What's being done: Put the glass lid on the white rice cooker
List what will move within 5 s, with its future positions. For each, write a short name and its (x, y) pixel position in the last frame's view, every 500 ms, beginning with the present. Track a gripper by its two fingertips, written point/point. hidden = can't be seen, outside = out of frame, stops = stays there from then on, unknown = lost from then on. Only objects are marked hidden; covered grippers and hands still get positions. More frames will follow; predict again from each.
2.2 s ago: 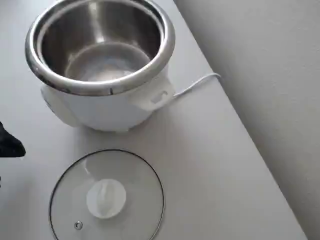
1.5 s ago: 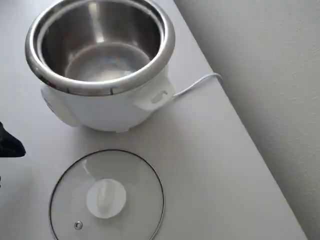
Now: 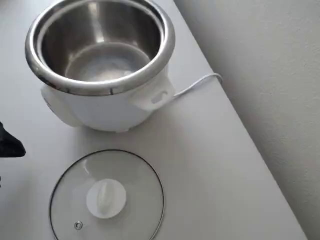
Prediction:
glass lid with white handle: (106, 204) (106, 204) (106, 204) (106, 204) (106, 204) (99, 204) (90, 203) (81, 176) (74, 107) (67, 38) (77, 18)
black robot gripper: (25, 151)/(23, 155) (49, 150)/(46, 160) (73, 153)/(68, 167) (92, 173)/(88, 182) (112, 193)/(108, 197) (107, 190)/(103, 193) (96, 181)/(91, 184) (89, 176)/(84, 179) outside outside outside

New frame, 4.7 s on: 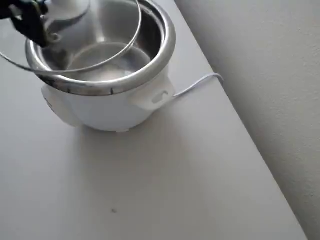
glass lid with white handle: (65, 11) (85, 23) (96, 29) (99, 32) (102, 34) stops
black robot gripper: outside (101, 0)/(98, 2) (103, 0)/(101, 2) (108, 0)/(105, 3) (110, 0)/(108, 5) (98, 12)/(100, 18) (64, 69)/(64, 74) (34, 120)/(33, 124) (26, 145)/(25, 148) stops

